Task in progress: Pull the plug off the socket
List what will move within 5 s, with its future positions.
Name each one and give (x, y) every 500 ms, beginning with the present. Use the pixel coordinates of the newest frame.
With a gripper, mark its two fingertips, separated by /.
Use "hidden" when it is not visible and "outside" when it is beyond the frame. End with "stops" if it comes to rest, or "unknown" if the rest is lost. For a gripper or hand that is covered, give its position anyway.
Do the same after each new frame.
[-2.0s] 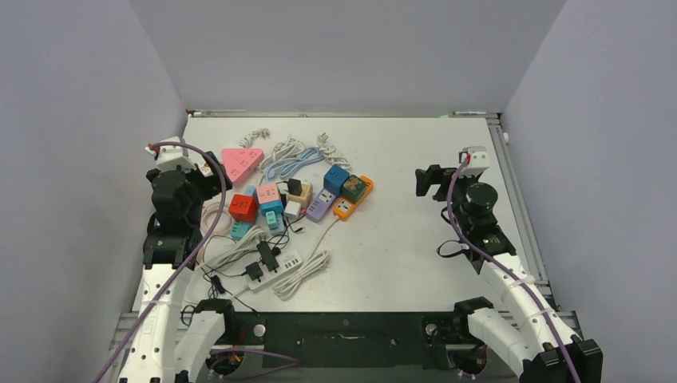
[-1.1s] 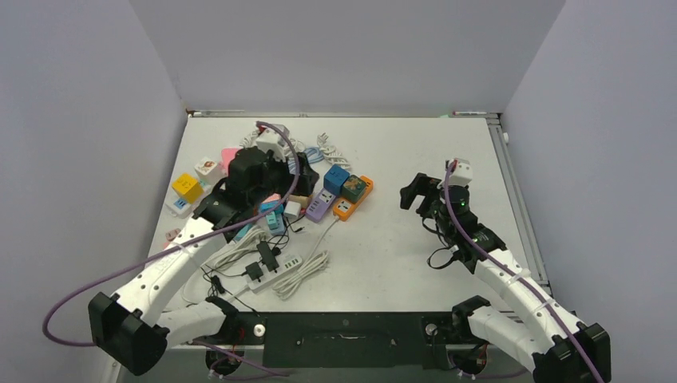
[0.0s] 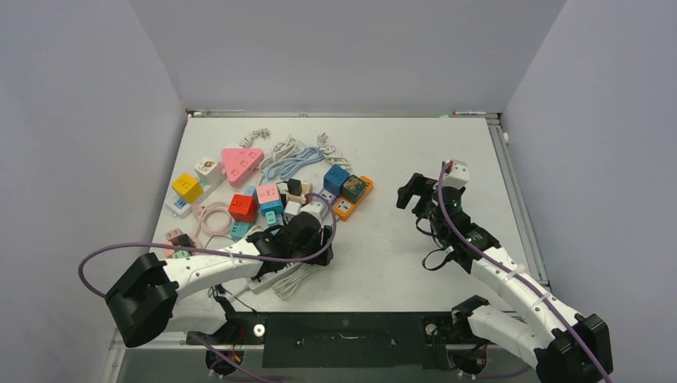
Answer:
orange power strip: (352, 198) (352, 198) (351, 203) (349, 216) (349, 218) (349, 218) (351, 221) (357, 228) (367, 245) stops
dark green cube plug: (353, 188) (353, 188) (352, 195) (349, 208) (349, 211) (349, 210) (353, 212) (359, 218) (368, 234) (367, 236) hidden
robot's left gripper: (318, 252)/(332, 256) (328, 256)/(329, 256) (339, 276)/(339, 276) (324, 279)/(342, 290) (321, 238)/(341, 241) (327, 241)/(342, 244) (333, 245)/(343, 248) (349, 256)/(349, 256) (347, 269)/(352, 272) (320, 231)/(346, 240) (301, 195)/(325, 200)
robot's right gripper: (399, 191)/(426, 198) (401, 193)/(427, 200) (401, 194)/(427, 200) (399, 195)/(425, 201) (403, 192)/(429, 198) (401, 195)/(428, 202) (401, 196)/(428, 203) (404, 196)/(431, 203) (403, 197)/(430, 203) (377, 214)/(404, 208) (347, 244)/(368, 224)

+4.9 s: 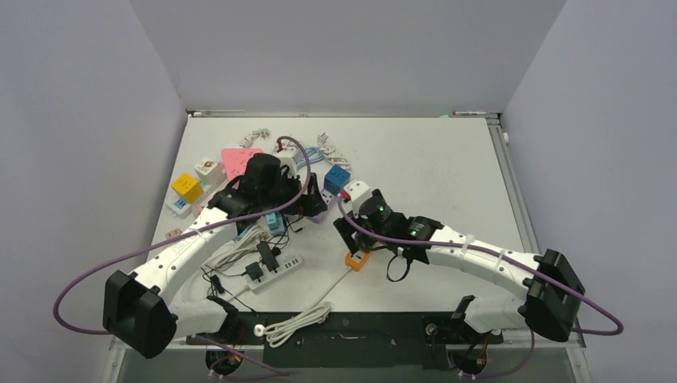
orange power strip: (368, 245) (368, 245) (366, 245) (358, 243) (353, 240) (357, 233) stops
robot's left gripper: (303, 204)/(327, 208) (300, 201)/(323, 208) (298, 200)/(322, 208) (293, 198)/(317, 205) (292, 213)/(316, 218) (314, 246)/(331, 253) (316, 252)/(325, 255) stops
robot's right gripper: (345, 237)/(368, 219) (354, 247)/(374, 226) (354, 249)/(374, 228) (354, 247)/(367, 234) (345, 234)/(360, 225) (351, 222)/(366, 215) stops

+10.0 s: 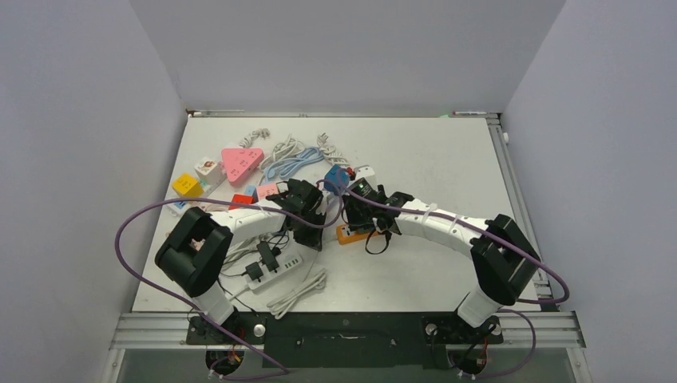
orange power strip: (363, 230) (364, 229) (364, 229) (366, 228) (368, 228) (365, 225) (355, 223) (349, 224) stops
dark green cube plug: hidden hidden hidden hidden hidden (370, 215) (362, 215) (354, 216) stops
robot's left gripper: (320, 249)/(320, 249) (321, 248)/(321, 248) (322, 248)/(322, 248) (322, 248)/(322, 248) (323, 246)/(323, 246) (314, 229)/(333, 235) (330, 233)/(343, 234) (337, 233)/(341, 232) stops

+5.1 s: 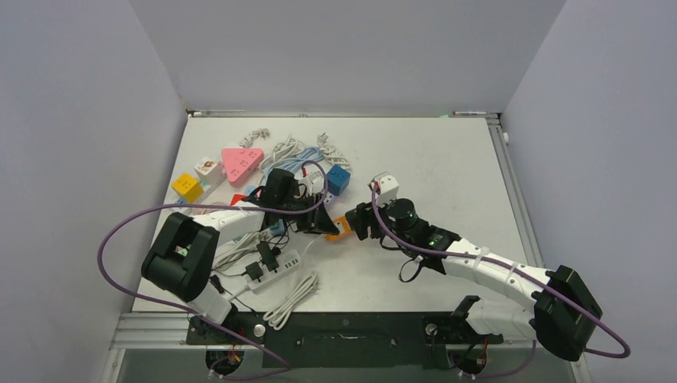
orange power strip: (347, 224) (343, 223) (341, 223) (342, 225) (345, 228) (350, 229) (369, 207) (387, 190) (400, 182) (404, 185) (405, 186)
robot's left gripper: (335, 233)/(338, 232) (330, 233)/(334, 232) (326, 233)/(330, 232) (328, 235)/(332, 235) (330, 238)/(335, 238) (333, 240)/(337, 241) (352, 223)/(357, 223) (391, 189)/(396, 188) (395, 193)/(401, 192) (386, 197)/(403, 196) (378, 170)/(404, 176)
robot's right gripper: (351, 221)/(367, 214) (353, 219)/(369, 212) (403, 190)/(422, 192) (475, 209)/(491, 218) (482, 219)/(498, 231) (478, 211)/(502, 230) (480, 203)/(503, 222) (477, 199)/(500, 218) (474, 199)/(498, 218) (473, 199)/(497, 217) (461, 193)/(486, 208)

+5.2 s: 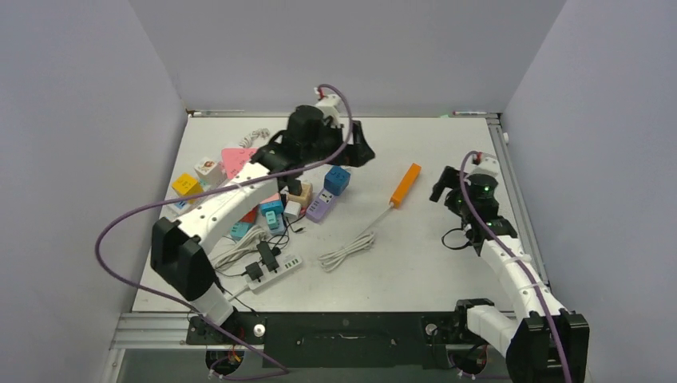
purple power strip: (325, 201) (325, 201) (325, 201) (324, 201) (326, 204) (335, 213) stops
blue cube plug: (336, 179) (336, 179) (336, 179) (336, 179) hidden hidden (359, 190) (395, 184) (435, 182) hidden hidden
robot's left gripper: (348, 151)/(374, 155) (288, 184)/(314, 187) (276, 173)/(304, 176) (275, 173)/(303, 176) (277, 174)/(305, 177) (297, 178)/(321, 182) (315, 196)/(337, 198) (314, 196)/(337, 198) (314, 196)/(336, 198) (310, 193)/(334, 196) (306, 189)/(330, 192)
robot's right gripper: (434, 187)/(460, 196) (338, 194)/(361, 180) (326, 188)/(345, 172) (324, 191)/(342, 172) (327, 189)/(338, 177) (343, 196)/(355, 184) (347, 199)/(361, 188) (387, 175)/(404, 173) (443, 183)/(460, 189) (490, 205)/(505, 218) (491, 215)/(503, 229)

